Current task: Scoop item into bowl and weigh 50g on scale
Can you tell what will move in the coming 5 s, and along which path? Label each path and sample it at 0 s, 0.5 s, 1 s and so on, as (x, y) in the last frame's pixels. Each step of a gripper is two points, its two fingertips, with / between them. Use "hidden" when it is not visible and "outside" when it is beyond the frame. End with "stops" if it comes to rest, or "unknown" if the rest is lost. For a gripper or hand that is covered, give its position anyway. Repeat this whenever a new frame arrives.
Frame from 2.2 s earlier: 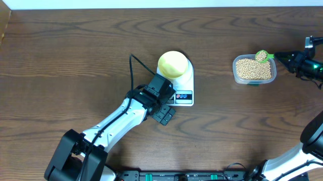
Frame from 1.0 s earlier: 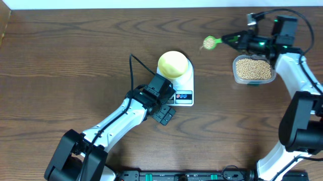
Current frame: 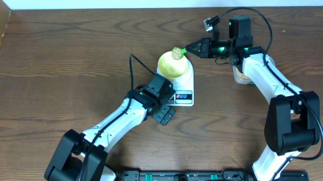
green measuring scoop: (181, 52) (179, 53) (179, 51) (179, 49) (175, 49) (172, 49) (205, 41) (247, 55) (260, 63) (258, 66) (258, 66)
robot's right gripper: (186, 48)/(186, 48) (182, 49)/(182, 49) (183, 50)/(183, 50) (182, 46)/(182, 46) (177, 50)/(177, 50) (175, 50)/(175, 50) (211, 38)/(211, 38) (261, 52)/(261, 52) (265, 56)/(265, 56) (260, 61)/(260, 61) (265, 60)/(265, 60)

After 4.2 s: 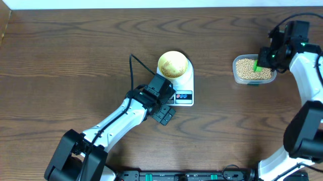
green measuring scoop: (258, 65) (258, 66) (258, 66) (259, 67) (259, 65) (258, 64) (258, 63) (258, 61) (257, 58) (256, 55) (244, 53)
robot's right gripper: (260, 60)/(260, 60) (263, 61)/(263, 61) (259, 62)/(259, 62) (262, 63)/(262, 63) (264, 60)/(264, 60) (267, 60)/(267, 60) (266, 58)/(266, 58) (266, 57)/(266, 57) (266, 54)/(266, 54) (265, 51)/(265, 51) (252, 49)/(252, 49)

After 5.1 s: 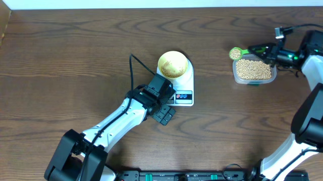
green measuring scoop: (241, 53) (220, 54) (198, 56) (177, 57) (179, 56) (179, 55) (180, 56) (177, 53) (174, 53) (174, 50) (174, 49)
robot's right gripper: (248, 48)/(248, 48) (223, 44)/(223, 44) (196, 46)/(196, 46) (183, 51)/(183, 51) (184, 50)/(184, 50) (184, 49)/(184, 49) (184, 50)/(184, 50) (178, 48)/(178, 48) (176, 49)/(176, 49) stops

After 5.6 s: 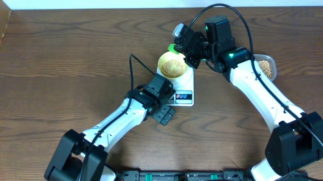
green measuring scoop: (175, 49) (175, 48) (176, 48) (175, 48) (174, 49) (184, 45) (213, 46) (255, 51) (262, 63) (256, 66) (256, 66)
robot's right gripper: (175, 48)/(175, 48) (176, 48)/(176, 48) (176, 47)/(176, 47) (176, 48)/(176, 48) (175, 49)/(175, 49) (179, 42)/(179, 42) (224, 39)/(224, 39) (276, 43)/(276, 43) (265, 58)/(265, 58) (258, 60)/(258, 60) (260, 59)/(260, 59)

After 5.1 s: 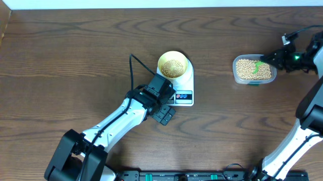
green measuring scoop: (257, 65) (257, 64) (257, 64) (258, 65) (258, 65) (257, 61) (255, 58) (248, 55) (232, 54) (213, 52) (194, 52)
robot's right gripper: (262, 58)/(262, 58) (263, 55)/(263, 55) (264, 57)/(264, 57) (266, 62)/(266, 62) (265, 59)/(265, 59) (265, 55)/(265, 55) (265, 51)/(265, 51) (254, 49)/(254, 49) (237, 47)/(237, 47) (217, 44)/(217, 44) (194, 44)/(194, 44)

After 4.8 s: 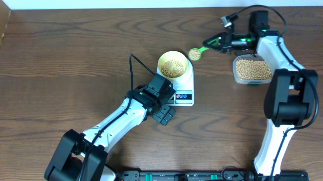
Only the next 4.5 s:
green measuring scoop: (199, 52) (186, 53) (181, 52) (177, 53) (177, 53) (176, 52) (173, 54) (172, 51) hidden hidden
robot's right gripper: (202, 44)/(202, 44) (190, 44)/(190, 44) (186, 42)/(186, 42) (180, 44)/(180, 44) (181, 42)/(181, 42) (176, 45)/(176, 45) (168, 52)/(168, 52) (169, 50)/(169, 50) (198, 16)/(198, 16) outside

